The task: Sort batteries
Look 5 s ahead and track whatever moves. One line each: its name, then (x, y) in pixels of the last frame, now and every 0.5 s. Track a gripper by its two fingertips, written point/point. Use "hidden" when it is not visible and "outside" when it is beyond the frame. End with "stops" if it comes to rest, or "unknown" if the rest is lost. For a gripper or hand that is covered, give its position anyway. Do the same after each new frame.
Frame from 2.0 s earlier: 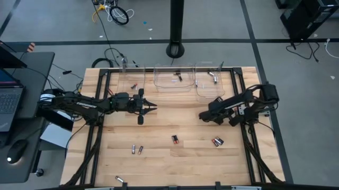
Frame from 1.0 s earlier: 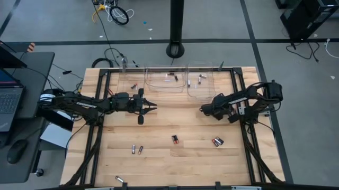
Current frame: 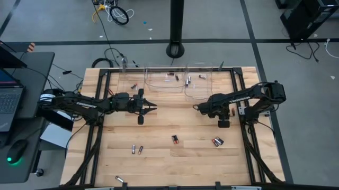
robot's left gripper: (157, 105)/(157, 108) (157, 105)/(157, 108) (157, 105)/(157, 108) (157, 105)/(157, 108) (157, 105)/(157, 108) (157, 106)/(157, 108) (158, 107)/(157, 110) (160, 105)/(159, 113) (164, 106)/(164, 113) (165, 109)/(165, 111) (160, 92)/(161, 94)
robot's right gripper: (226, 117)/(226, 113) (225, 117)/(225, 113) (227, 117)/(227, 114) (225, 120)/(225, 118) (213, 126)/(212, 125) (181, 117)/(181, 116) (163, 110)/(163, 108) (160, 109)/(160, 107) (159, 109)/(159, 107) (161, 110)/(161, 107) (183, 95)/(183, 90)

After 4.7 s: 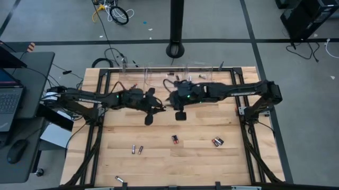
black and copper battery: (164, 108) hidden hidden hidden hidden hidden hidden hidden (159, 78) (158, 76) hidden
robot's left gripper: (166, 107)/(166, 109) (157, 83)/(158, 84) (164, 78)/(164, 80) (162, 77)/(162, 79) (160, 78)/(161, 79) (160, 78)/(161, 79) (160, 78)/(161, 79) (159, 77)/(160, 78) (171, 63)/(171, 63) (180, 69)/(180, 69) (169, 88)/(169, 88)
robot's right gripper: (166, 105)/(166, 101) (192, 94)/(193, 90) (198, 100)/(198, 99) (197, 101)/(197, 101) (197, 101)/(197, 101) (197, 101)/(197, 101) (197, 101)/(197, 101) (197, 102)/(197, 101) (196, 104)/(196, 104) (192, 112)/(192, 112) (192, 115)/(192, 115)

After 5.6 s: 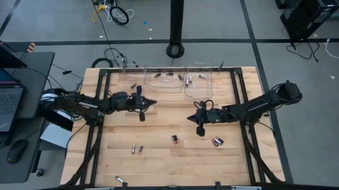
robot's left gripper: (157, 102)/(157, 102) (157, 105)/(157, 106) (158, 108)/(158, 109) (157, 113)/(157, 113) (157, 113)/(157, 113) (157, 113)/(157, 113) (157, 113)/(157, 113) (157, 113)/(157, 113) (157, 113)/(157, 113) (158, 108)/(158, 109) (159, 112)/(158, 114)
robot's right gripper: (187, 119)/(187, 118) (178, 128)/(178, 126) (175, 140)/(175, 139) (174, 147)/(172, 136) (175, 146)/(172, 133) (175, 146)/(172, 134) (175, 146)/(172, 135) (176, 145)/(173, 136) (175, 144)/(173, 136) (171, 138)/(169, 131) (169, 122)/(168, 114)

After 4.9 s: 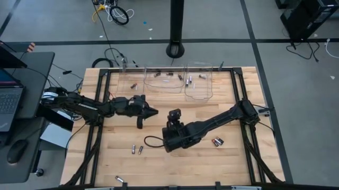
robot's left gripper: (159, 111)/(158, 113) (160, 113)/(159, 119) (161, 110)/(160, 117) (163, 111)/(162, 118) (165, 114)/(164, 118) (165, 115)/(164, 118) (164, 111)/(163, 113) (150, 94)/(151, 96) (133, 80)/(134, 81) (134, 84)/(135, 85) (133, 85)/(134, 86)
robot's right gripper: (170, 125)/(169, 117) (166, 117)/(166, 110) (163, 118)/(162, 110) (161, 118)/(161, 110) (161, 118)/(161, 110) (161, 118)/(161, 110) (167, 117)/(166, 108) (183, 110)/(183, 110) (187, 115)/(187, 115) (188, 121)/(188, 121) (188, 121)/(188, 121)

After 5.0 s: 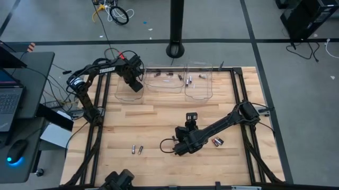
robot's left gripper: (133, 85)/(134, 86) (133, 85)/(134, 86) (131, 82)/(134, 85) (132, 70)/(135, 74) (142, 81)/(143, 84) (142, 94)/(142, 96) (143, 96)/(143, 98) stops
robot's right gripper: (188, 121)/(188, 121) (188, 121)/(188, 121) (189, 121)/(189, 121) (189, 119)/(189, 119) (207, 118)/(207, 118) (225, 109)/(225, 109) (233, 109)/(233, 109) (217, 128)/(217, 128) (218, 139)/(220, 136) stops

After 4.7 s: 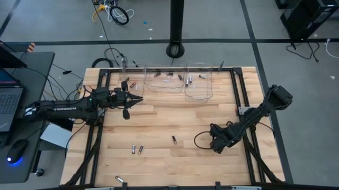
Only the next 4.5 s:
red and black battery: hidden (209, 151) (207, 154) (205, 157) stops
robot's left gripper: (143, 98)/(143, 99) (143, 98)/(143, 99) (143, 98)/(143, 99) (152, 105)/(151, 106) (160, 114)/(159, 118) (169, 114)/(166, 123) (172, 118)/(169, 125) (171, 118)/(171, 120) (169, 103)/(169, 104) (160, 76)/(160, 78)
robot's right gripper: (220, 140)/(222, 136) (221, 139)/(223, 136) (217, 139)/(218, 137) (191, 130)/(192, 128) (169, 121)/(170, 119) (167, 120)/(167, 118) (167, 120)/(167, 117) (167, 118)/(168, 115) (180, 112)/(183, 106) (187, 113)/(188, 112)

